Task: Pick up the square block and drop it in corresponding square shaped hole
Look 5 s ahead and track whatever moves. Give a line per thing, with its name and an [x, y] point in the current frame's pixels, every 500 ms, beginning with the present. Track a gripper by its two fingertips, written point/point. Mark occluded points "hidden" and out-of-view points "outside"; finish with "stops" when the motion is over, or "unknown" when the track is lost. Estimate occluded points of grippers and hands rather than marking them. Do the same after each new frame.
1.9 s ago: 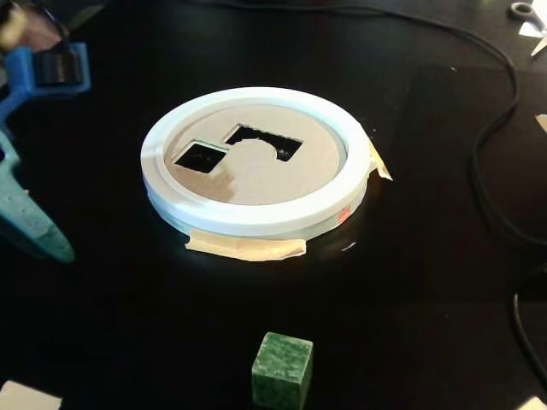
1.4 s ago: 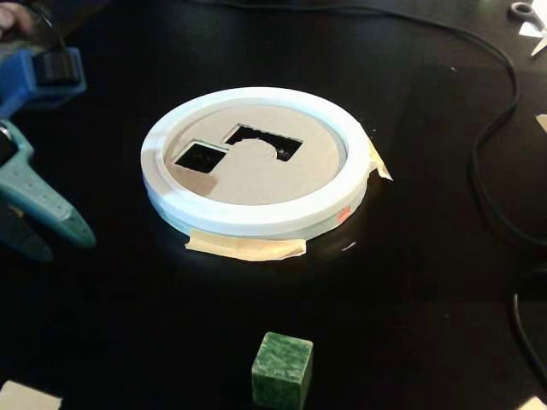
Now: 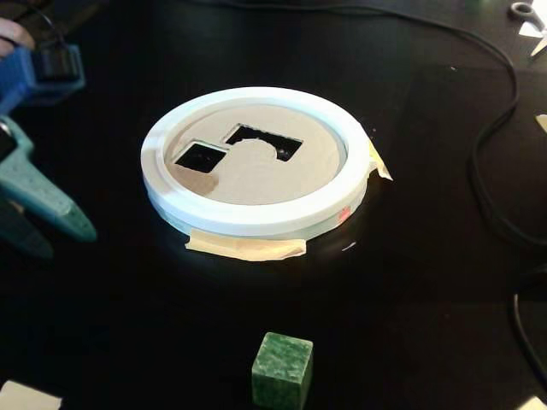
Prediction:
green square block: [282, 372] [282, 372] [282, 372] [282, 372] [282, 372] [281, 372] [278, 374] [268, 374] [252, 365] [237, 270] [231, 125]
gripper: [69, 266]/[104, 254] [84, 132]/[100, 86] [226, 200]/[285, 192] [242, 347]/[309, 369] [250, 363]/[317, 387] [262, 357]/[328, 377] [254, 367]/[318, 388] [252, 377]/[313, 400] [252, 379]/[283, 390] [229, 300]/[262, 310] [226, 129]/[257, 129]

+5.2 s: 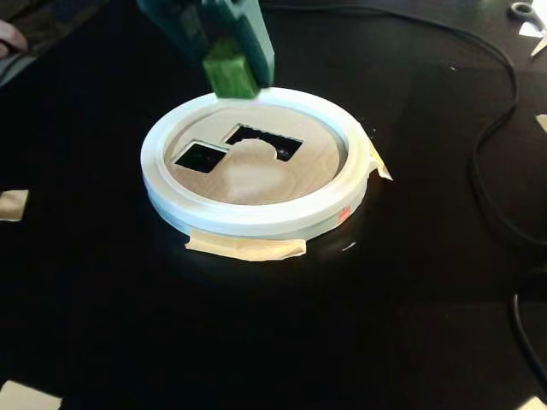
green square block: [232, 69] [219, 98] [207, 127] [202, 138] [197, 139] [193, 145] [200, 149] stops
gripper: [225, 88]/[254, 88] [180, 85]/[207, 86] [201, 143]/[226, 146] [198, 158]/[223, 162] [193, 149]/[218, 152] [178, 161]/[203, 167] [180, 141]/[241, 150] [193, 142]/[256, 149] [196, 150]/[261, 157] [201, 137]/[264, 139] [196, 160]/[258, 164]

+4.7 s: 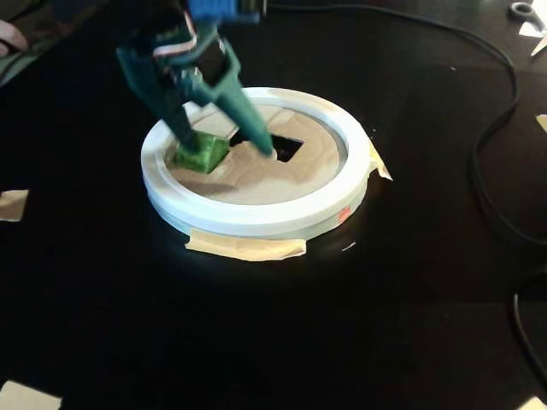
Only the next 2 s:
gripper: [202, 150]/[264, 152] [194, 162]/[256, 165] [162, 125]/[228, 128] [77, 152]/[142, 151] [59, 228]/[94, 213]

